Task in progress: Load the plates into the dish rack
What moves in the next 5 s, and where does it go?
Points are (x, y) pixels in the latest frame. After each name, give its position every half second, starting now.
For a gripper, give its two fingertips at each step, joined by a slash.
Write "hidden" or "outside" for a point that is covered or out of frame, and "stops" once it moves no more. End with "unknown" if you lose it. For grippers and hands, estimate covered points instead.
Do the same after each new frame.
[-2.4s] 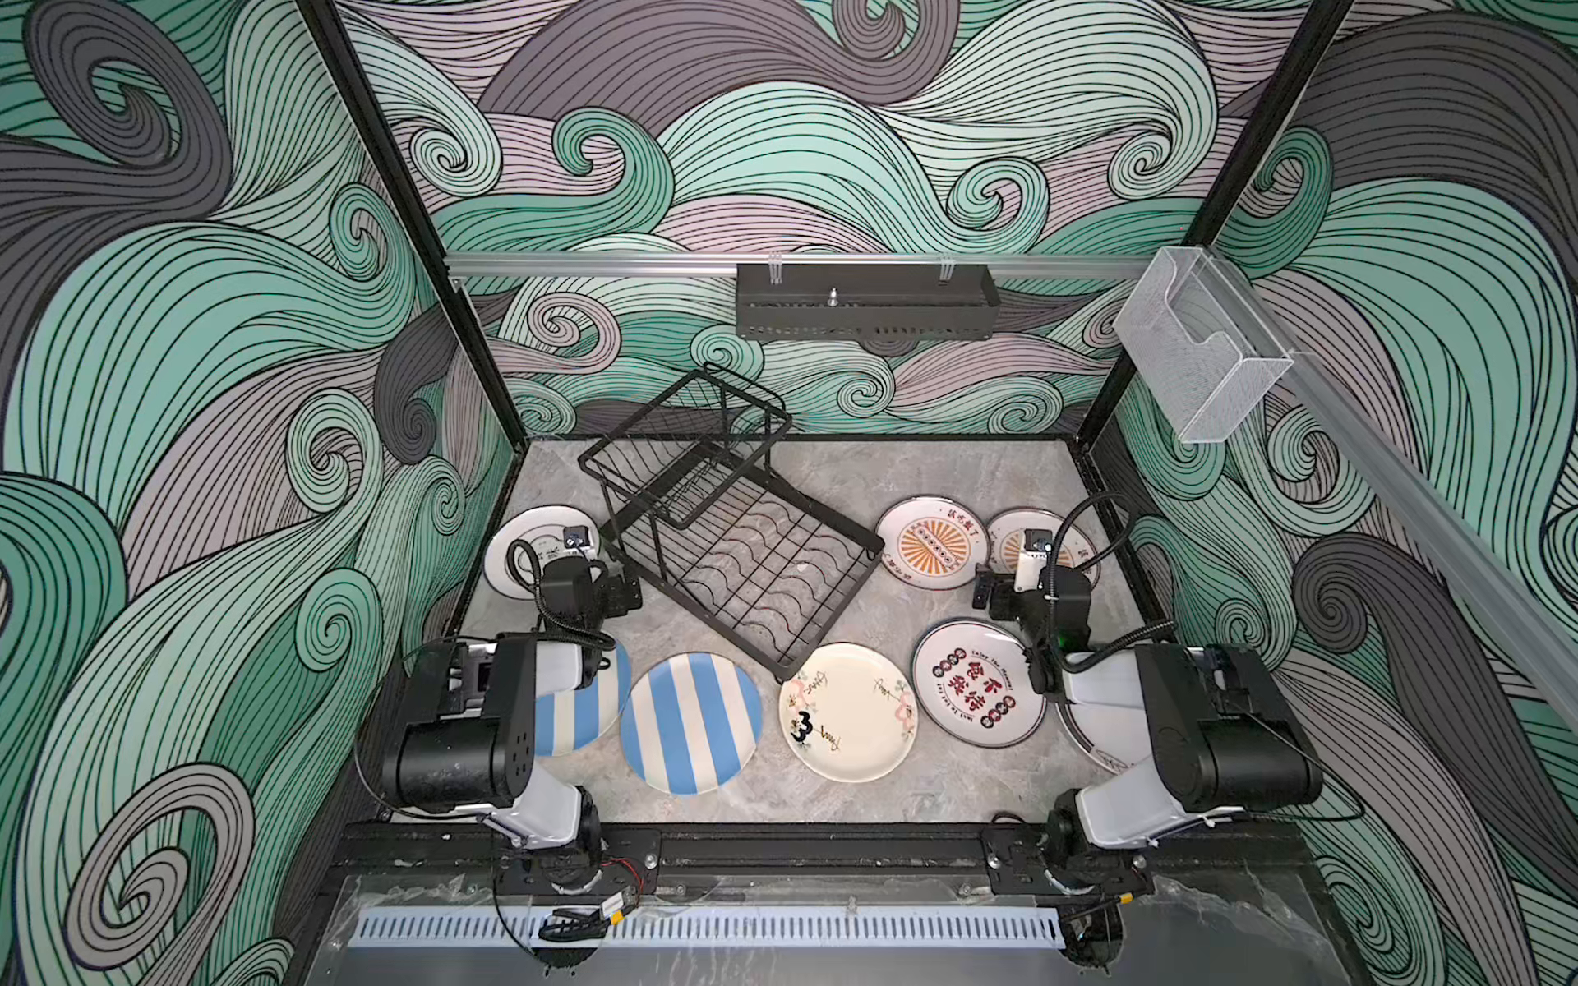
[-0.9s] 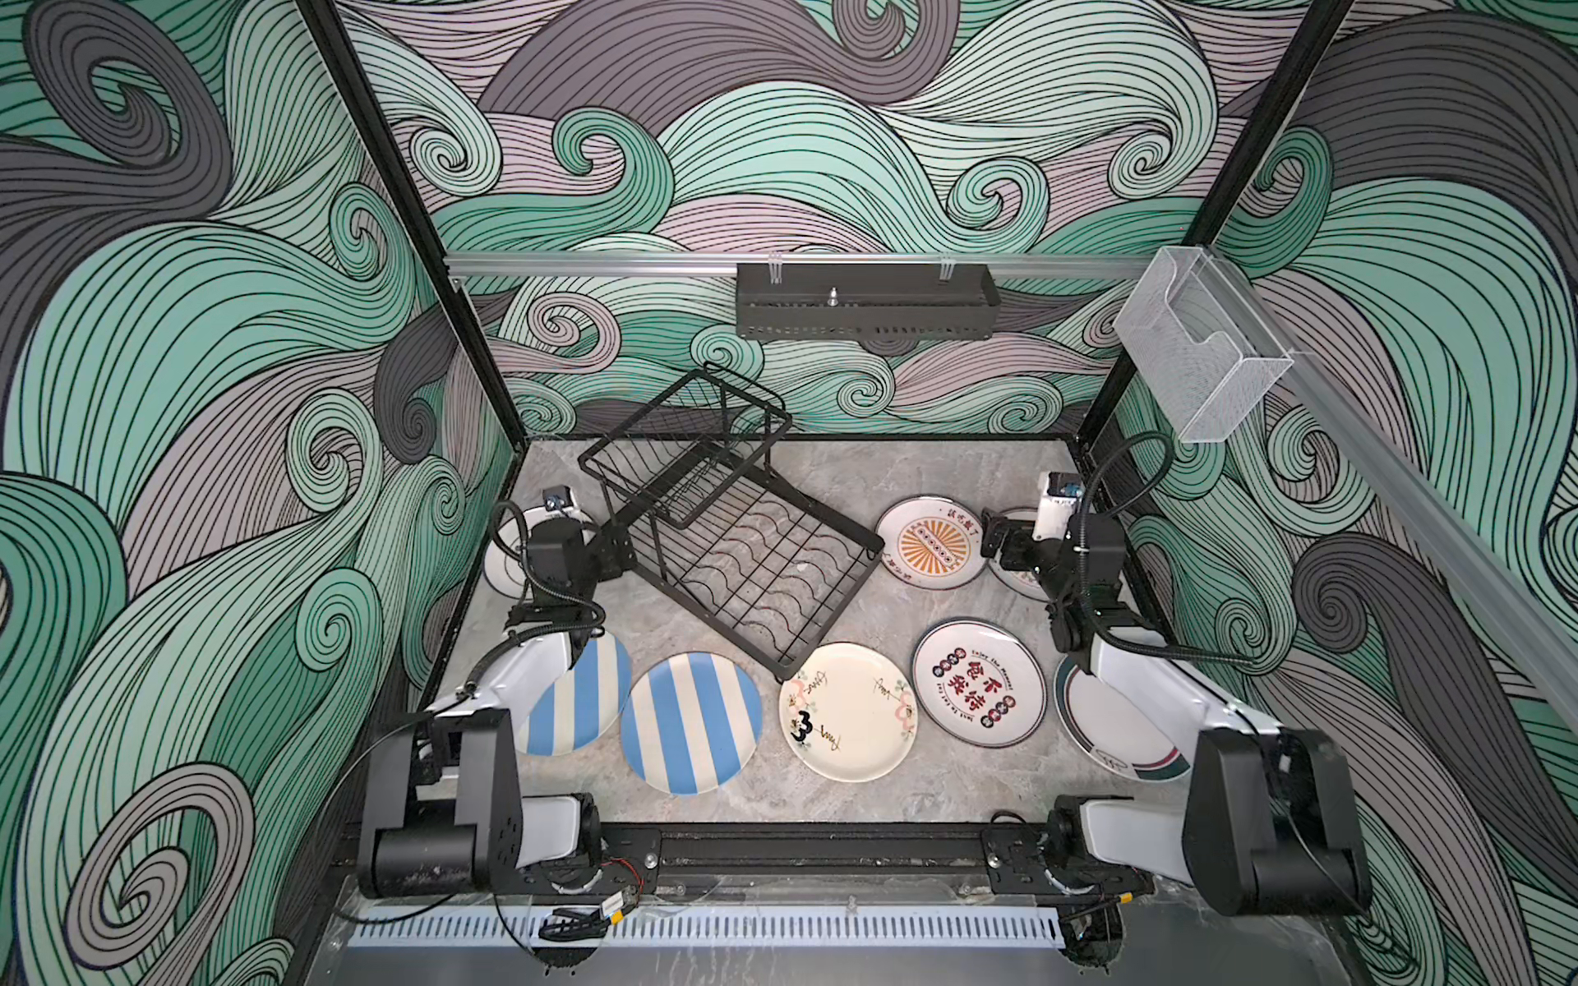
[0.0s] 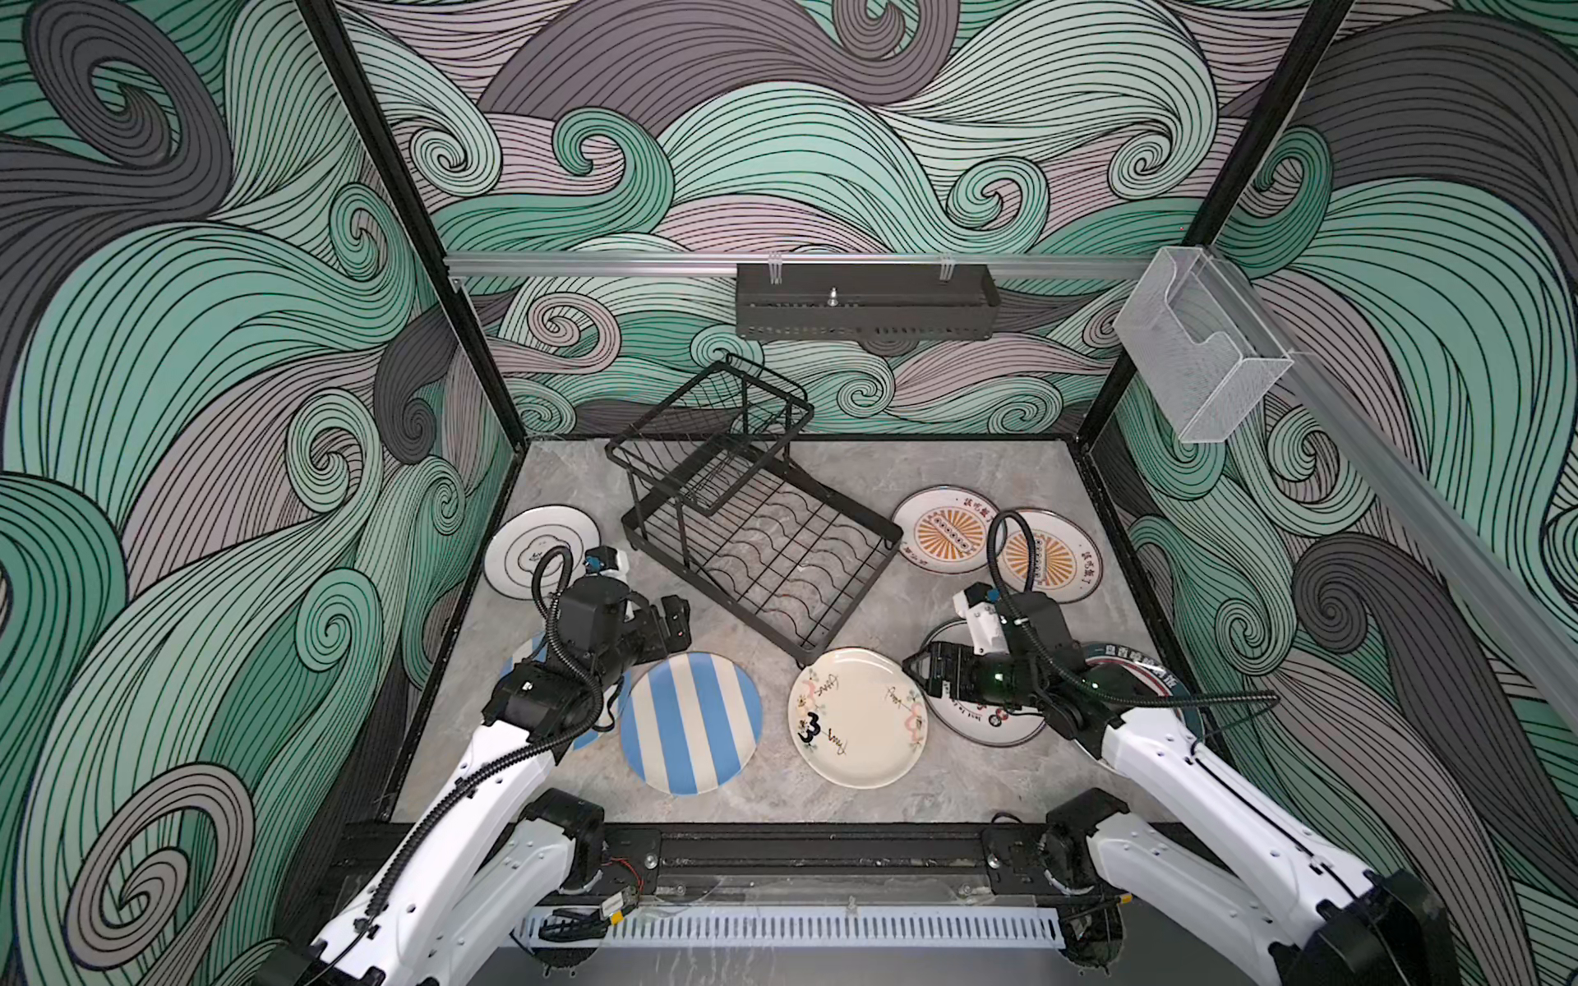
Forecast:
left gripper: (683, 601)/(688, 643) (688, 569)/(693, 609) (693, 537)/(698, 574) (686, 534)/(689, 571) (679, 534)/(681, 571) (688, 561)/(692, 598) (703, 587)/(706, 626) (717, 609)/(720, 650) (728, 635)/(728, 671) (734, 650)/(731, 682) (735, 649)/(732, 681)
right gripper: (907, 661)/(922, 690) (893, 637)/(907, 667) (878, 614)/(893, 643) (887, 630)/(903, 659) (900, 658)/(916, 686) (909, 704)/(927, 727) (903, 718)/(925, 740) stops

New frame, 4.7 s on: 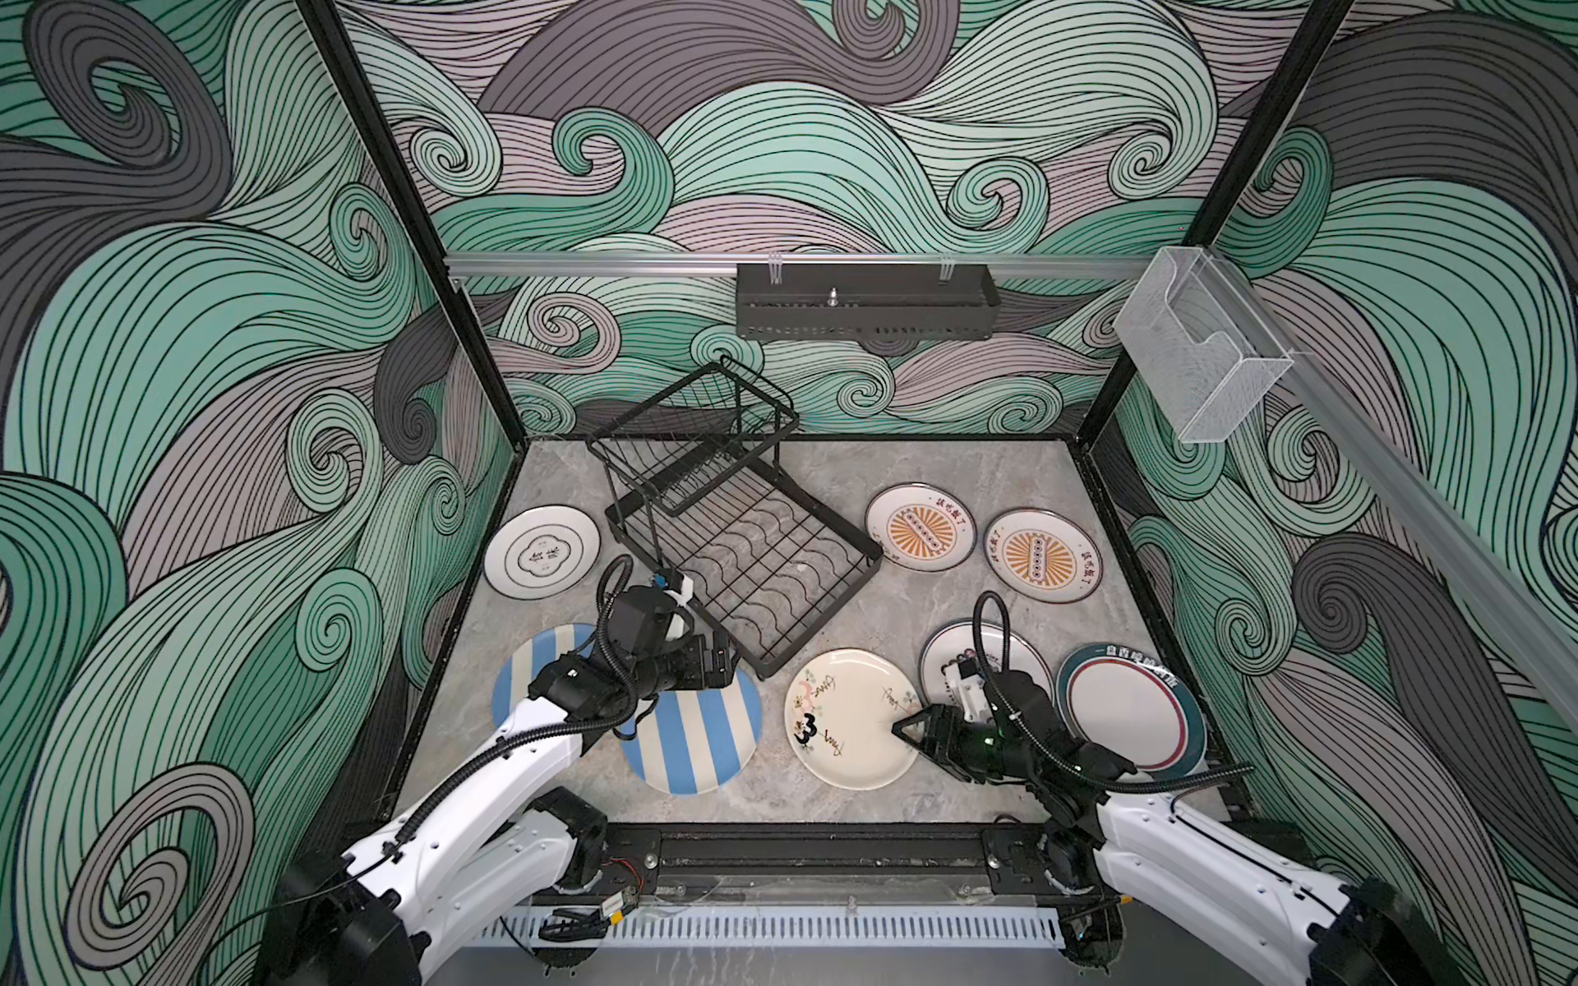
cream floral plate: (853, 720) (853, 720) (854, 720) (860, 715) (863, 684) (847, 567) (806, 429) (757, 373) (738, 351) (735, 362) (740, 338)
left gripper: (735, 651)/(732, 683) (735, 648)/(732, 680) (735, 648)/(733, 680) (735, 638)/(732, 673) (720, 603)/(717, 645) (694, 576)/(689, 617) (685, 576)/(679, 616) (689, 581)/(682, 620) stops
right gripper: (893, 727)/(922, 752) (897, 727)/(922, 749) (903, 727)/(918, 744) (914, 718)/(925, 732) (920, 679)/(927, 691) (903, 553)/(911, 565) (854, 422)/(861, 434) (781, 378)/(787, 393) (750, 370)/(757, 383) (737, 382)/(745, 394) (740, 365)/(747, 377)

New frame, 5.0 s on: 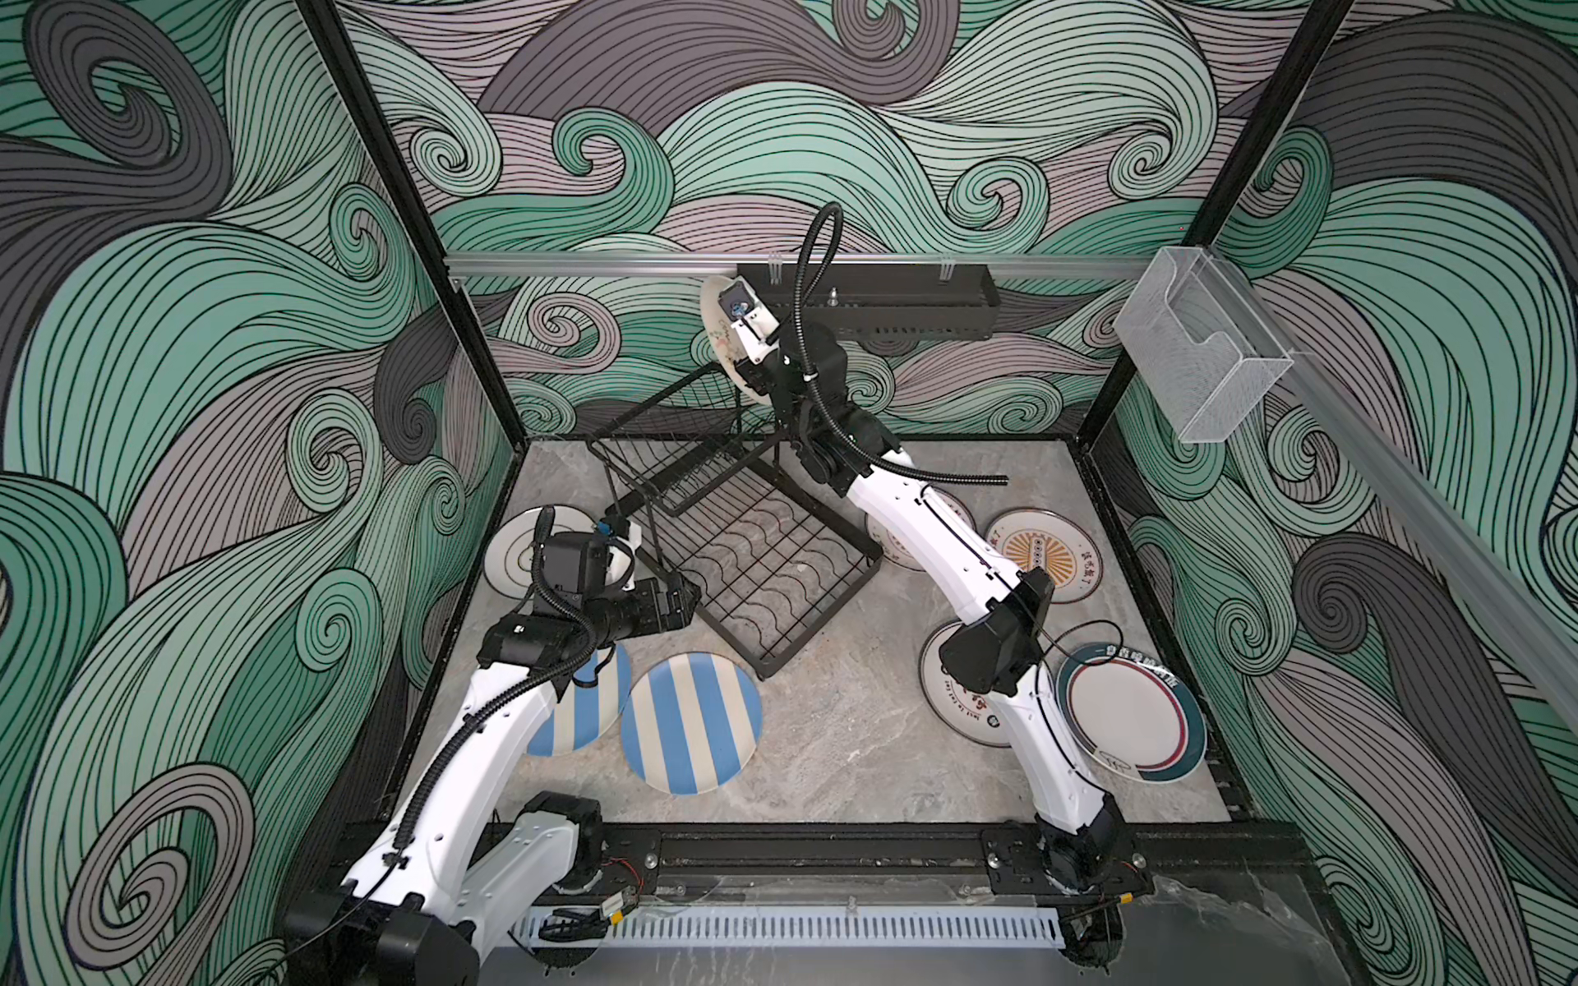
cream floral plate: (740, 338) (742, 345) (742, 357) (740, 365) (742, 370) (742, 371) (742, 372) (742, 372) (742, 372) (732, 372) (745, 366)
right gripper: (740, 365)/(747, 377) (737, 370)/(745, 382) (737, 377)/(745, 389) (737, 385)/(745, 397) (737, 387)/(745, 399) (754, 378)/(764, 398) (771, 369)/(783, 397) (770, 374)/(784, 405) (765, 383)/(780, 415) (754, 394)/(769, 417) (761, 378)/(773, 398)

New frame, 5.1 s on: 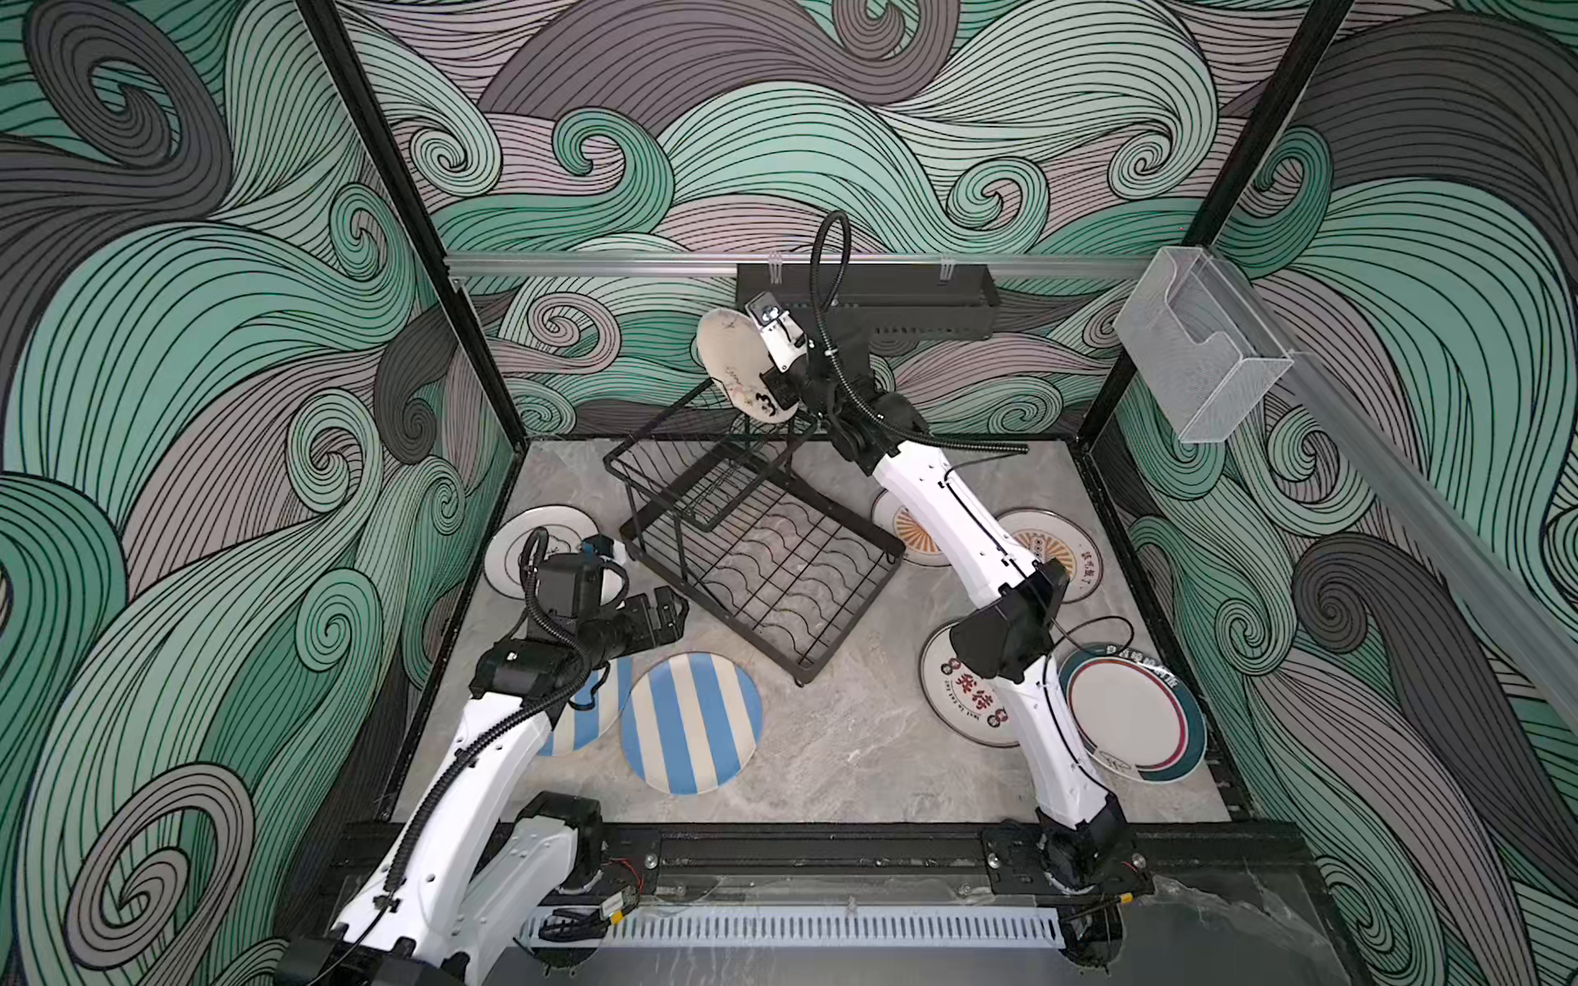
left gripper: (681, 594)/(681, 636) (681, 594)/(681, 636) (681, 594)/(681, 636) (681, 594)/(681, 636) (681, 594)/(681, 636) (670, 597)/(674, 637) (665, 615)/(672, 653) (666, 638)/(675, 675) (666, 651)/(676, 688) stops
right gripper: (762, 375)/(774, 394) (762, 372)/(774, 392) (762, 375)/(774, 392) (763, 370)/(777, 393) (764, 365)/(779, 394) (810, 449)/(832, 485) (831, 618)/(858, 656) (785, 712)/(816, 743) (744, 730)/(773, 752) (732, 731)/(756, 750) (726, 725)/(748, 740)

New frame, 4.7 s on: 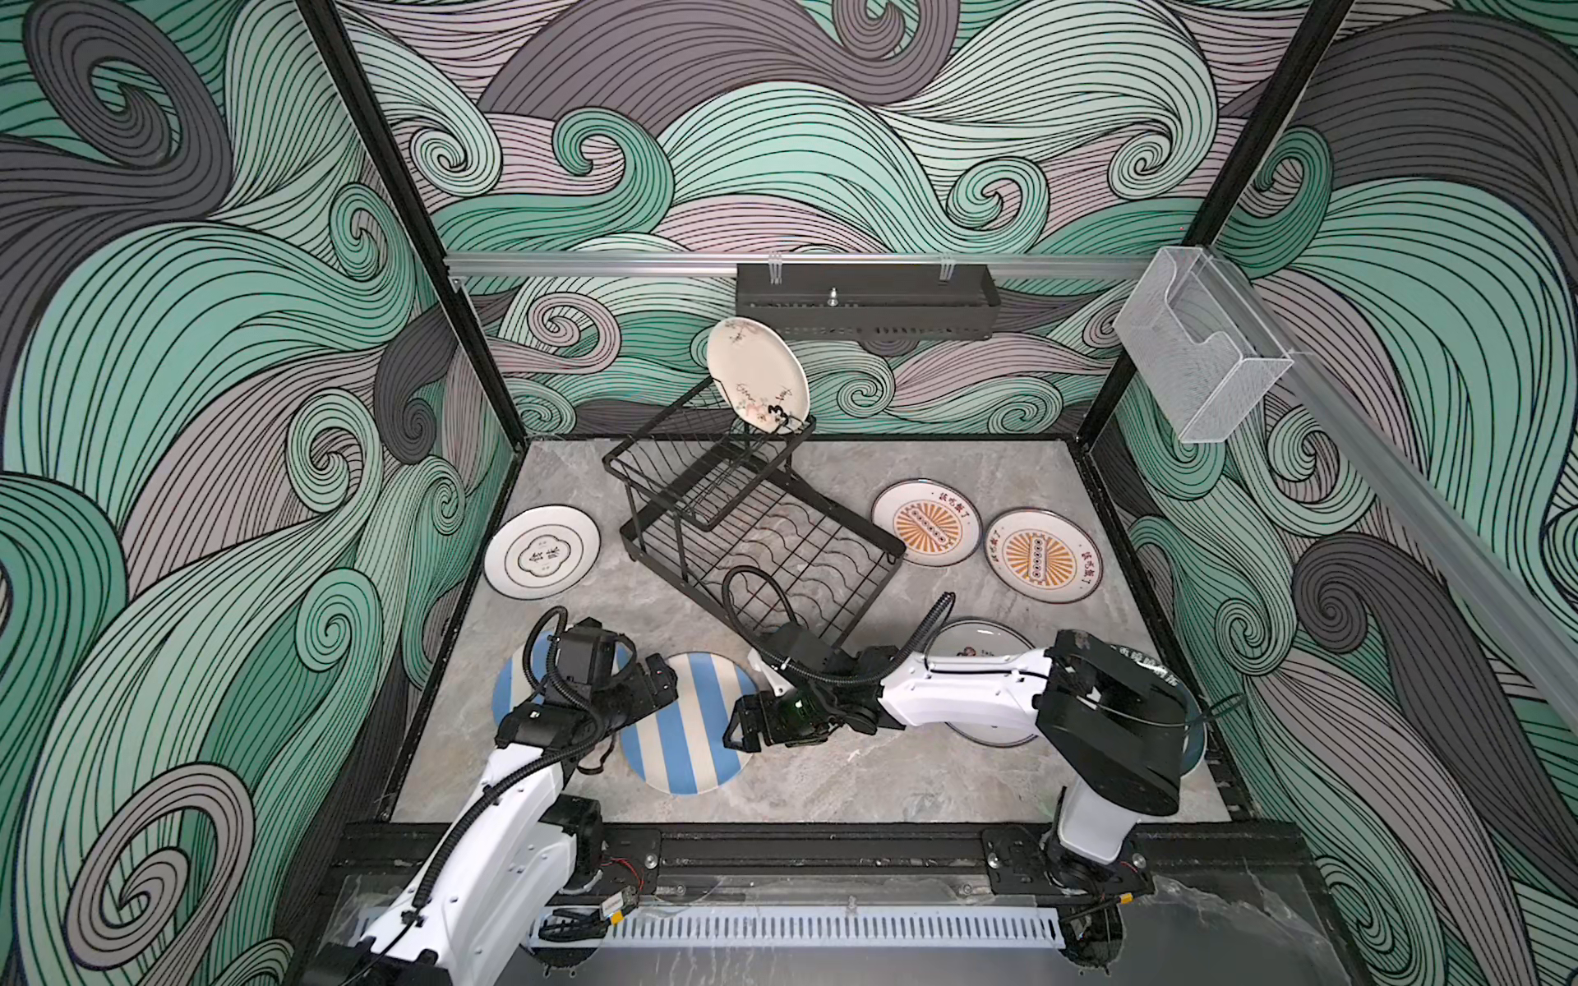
blue striped plate: (688, 722) (688, 722) (690, 722) (689, 721) (689, 718) (696, 707) (708, 695) (783, 641) (840, 535) (796, 382) (758, 332)
left gripper: (663, 658)/(676, 695) (666, 661)/(676, 698) (668, 663)/(678, 700) (668, 663)/(678, 700) (667, 661)/(677, 698) (661, 651)/(672, 688) (656, 638)/(666, 675) (647, 636)/(662, 673) (661, 638)/(676, 673) (671, 634)/(683, 668) (676, 604)/(685, 641)
right gripper: (727, 732)/(750, 749) (725, 720)/(747, 735) (718, 717)/(742, 727) (726, 710)/(744, 720) (735, 703)/(747, 713) (746, 693)/(757, 702) (759, 680)/(769, 690) (840, 635)/(850, 647) (900, 535)/(910, 548) (860, 389)/(870, 404) (815, 339)/(822, 356)

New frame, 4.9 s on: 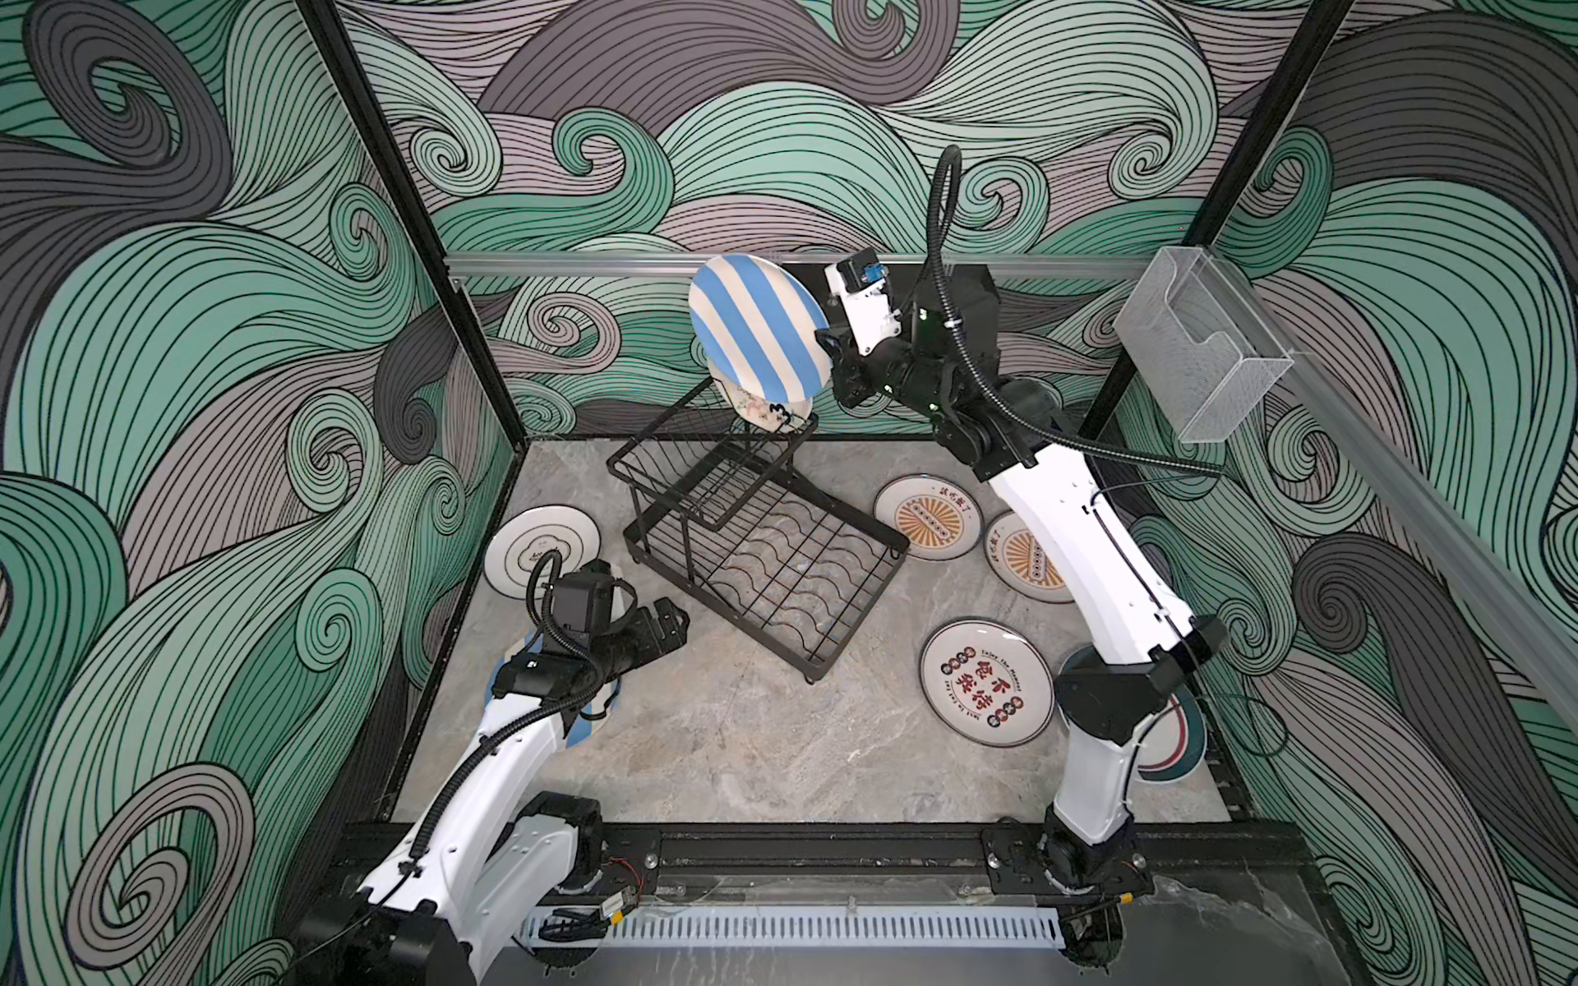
blue striped plate: (759, 330) (754, 336) (749, 347) (748, 362) (750, 374) stops
left gripper: (676, 604)/(685, 641) (676, 602)/(685, 641) (676, 601)/(685, 641) (676, 601)/(685, 641) (673, 603)/(683, 642) (663, 608)/(675, 646) (654, 615)/(668, 652) (650, 621)/(664, 659) (648, 628)/(663, 667) (663, 643)/(676, 680) (663, 647)/(676, 683)
right gripper: (819, 335)/(826, 352) (805, 350)/(813, 367) (795, 366)/(802, 383) (793, 377)/(800, 394) (794, 385)/(801, 402) (789, 389)/(801, 416) (785, 444)/(806, 478) (787, 545)/(816, 578) (788, 634)/(823, 666) (778, 641)/(816, 673) (771, 646)/(811, 678)

